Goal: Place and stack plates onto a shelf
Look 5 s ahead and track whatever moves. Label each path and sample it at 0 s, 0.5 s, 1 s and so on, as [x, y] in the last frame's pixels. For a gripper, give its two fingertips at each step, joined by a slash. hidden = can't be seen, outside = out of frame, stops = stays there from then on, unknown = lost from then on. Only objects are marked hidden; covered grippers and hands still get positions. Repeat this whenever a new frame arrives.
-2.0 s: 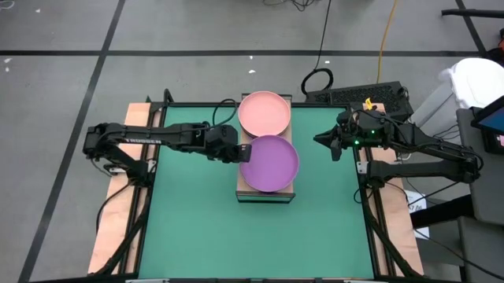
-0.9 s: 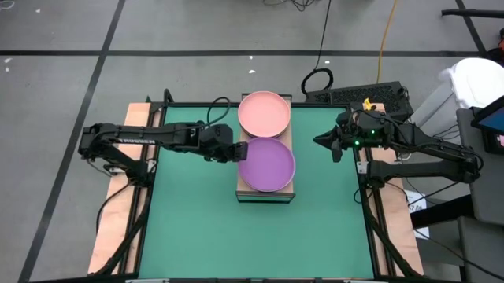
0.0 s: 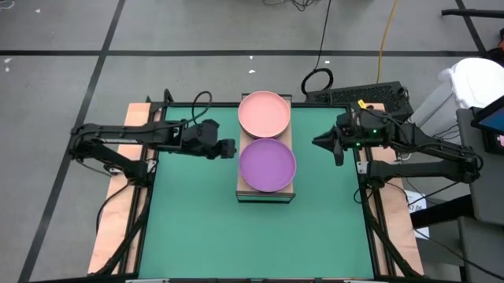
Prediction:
robot's left gripper: [230, 150]/[236, 150] [225, 141]/[227, 142] [213, 130]/[213, 130] [196, 142]/[196, 143] [206, 145]/[206, 145] [212, 146]/[212, 146] [208, 149]/[208, 149] [214, 156]/[214, 156] [214, 161]/[214, 161] [212, 164]/[212, 164] [210, 163]/[210, 164]
robot's right gripper: [312, 142]/[313, 140] [311, 137]/[311, 134] [311, 135]/[311, 135] [310, 131]/[310, 131] [309, 131]/[309, 131] [306, 132]/[306, 132] [321, 143]/[321, 143] [320, 150]/[320, 150] [315, 156]/[315, 156] [311, 158]/[311, 158] [311, 153]/[311, 153]

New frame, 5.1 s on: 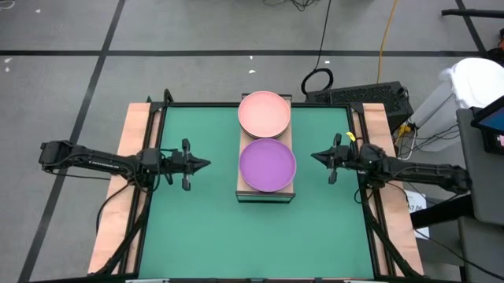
robot's left gripper: [210, 163]/[210, 163] [210, 163]/[210, 163] [210, 163]/[210, 163] [210, 163]/[210, 163] [206, 162]/[206, 162] [204, 167]/[204, 167] [199, 170]/[199, 170] stops
robot's right gripper: [311, 155]/[311, 155] [312, 164]/[312, 164] [316, 168]/[316, 168] stops

